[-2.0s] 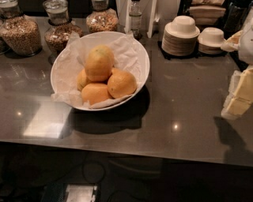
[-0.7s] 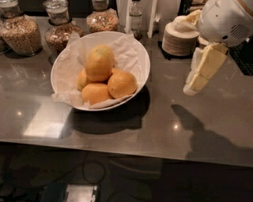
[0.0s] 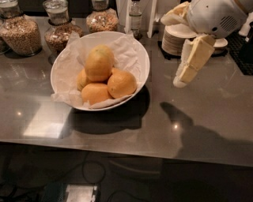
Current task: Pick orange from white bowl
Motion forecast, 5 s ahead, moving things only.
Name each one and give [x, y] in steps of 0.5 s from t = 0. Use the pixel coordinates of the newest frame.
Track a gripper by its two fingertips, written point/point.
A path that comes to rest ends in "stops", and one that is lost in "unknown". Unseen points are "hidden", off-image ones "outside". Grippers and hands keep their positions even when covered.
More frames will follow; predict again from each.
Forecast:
robot gripper with yellow fingers: [178, 84]/[162, 21] [176, 85]/[158, 22] [178, 91]/[158, 27] [150, 100]/[123, 37] [119, 91]/[92, 35] [119, 89]/[96, 35] [121, 86]/[109, 36] [116, 77]/[120, 40] [112, 78]/[119, 43] [104, 78]/[116, 46] [86, 76]/[110, 49]

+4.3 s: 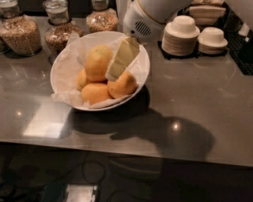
robot gripper with yellow fingers: [110, 78]/[118, 45] [92, 76]/[112, 48] [73, 75]/[105, 51] [62, 73]/[101, 52] [64, 73]/[102, 52] [67, 72]/[102, 53] [74, 71]/[102, 56] [80, 69]/[101, 60] [85, 68]/[101, 62] [88, 67]/[102, 63] [92, 66]/[104, 65]

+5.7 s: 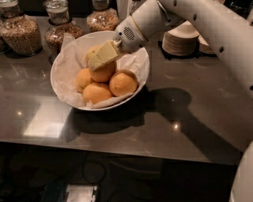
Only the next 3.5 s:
orange: [103, 67] [105, 63] [107, 57] [113, 51] [126, 35] [152, 23] [157, 24] [144, 43]
robot gripper with yellow fingers: [92, 66]/[104, 65] [95, 61]/[105, 62] [99, 54]/[107, 58] [104, 48]/[112, 53] [116, 33]/[123, 40] [144, 20]/[147, 30] [149, 19]/[152, 29] [135, 42]/[139, 44]

